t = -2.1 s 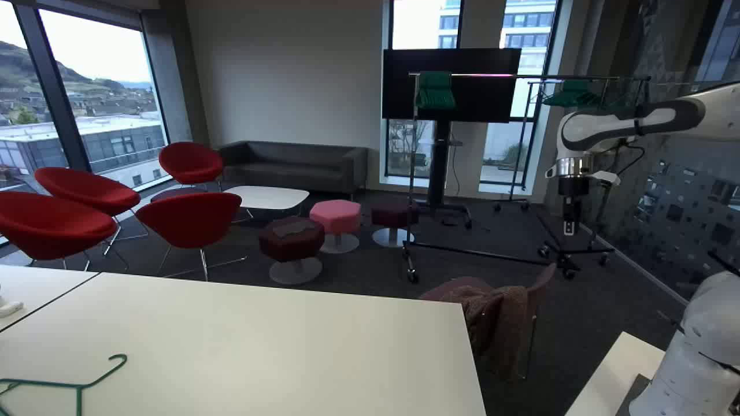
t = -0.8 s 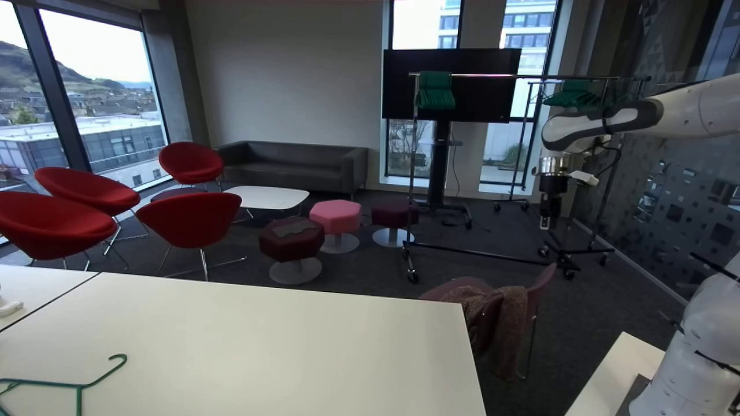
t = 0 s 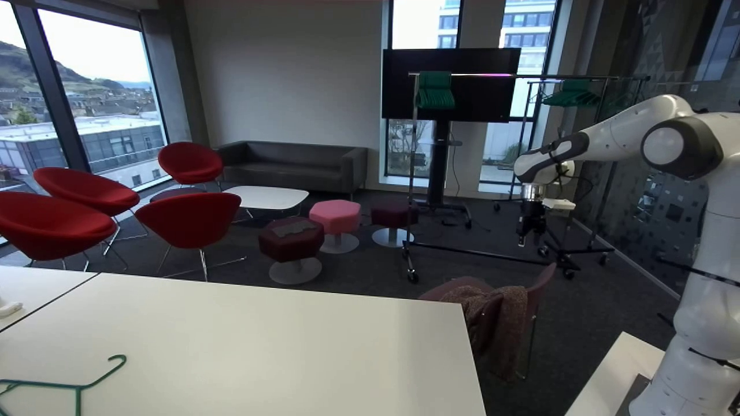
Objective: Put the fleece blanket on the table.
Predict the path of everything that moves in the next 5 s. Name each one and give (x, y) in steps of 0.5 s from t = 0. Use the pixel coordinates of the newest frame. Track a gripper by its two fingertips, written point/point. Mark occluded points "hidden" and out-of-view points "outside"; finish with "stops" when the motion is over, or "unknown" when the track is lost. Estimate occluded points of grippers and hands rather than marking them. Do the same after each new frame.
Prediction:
gripper: (537, 245)/(523, 246) (532, 249)/(518, 250) (525, 255)/(512, 256) (520, 264)/(506, 265) (526, 278)/(511, 278) (524, 282)/(509, 282) (514, 281)/(500, 279) (515, 280)/(498, 279) (522, 288)/(504, 287) (518, 290)/(508, 289) (514, 288)/(511, 288)

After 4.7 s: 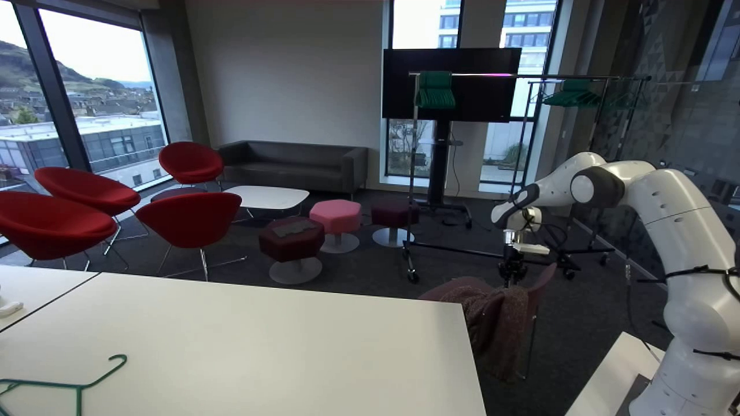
brown fleece blanket: (495, 324) (500, 315) (504, 307) (511, 303) (521, 309) (532, 314) (529, 324) (515, 339) (497, 348) (477, 352) (462, 355)
gripper: (516, 290)/(509, 289) (514, 285)/(512, 285) (521, 264)/(519, 264) (536, 248)/(535, 248) (548, 242)/(547, 243) (556, 228)/(556, 229) (560, 233)/(561, 235) (524, 245)/(526, 248) (485, 266)/(487, 269) (446, 282)/(447, 284) (421, 288)/(423, 290)

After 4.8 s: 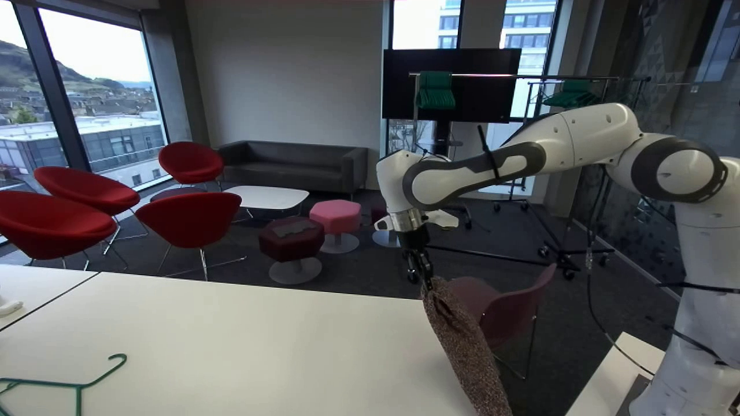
brown fleece blanket: (467, 354) (455, 356) (443, 359) (438, 351) (438, 352) (434, 350) (427, 340) (420, 329) (413, 324) (402, 350) (392, 377)
gripper: (429, 288)/(430, 290) (411, 291)/(413, 293) (395, 291)/(398, 293) (393, 268)/(395, 270) (393, 272)/(396, 274) (386, 269)/(389, 271) (384, 218)/(387, 221) (393, 177)/(397, 180) (348, 178)/(353, 182) (295, 244)/(300, 247) (323, 301)/(327, 303)

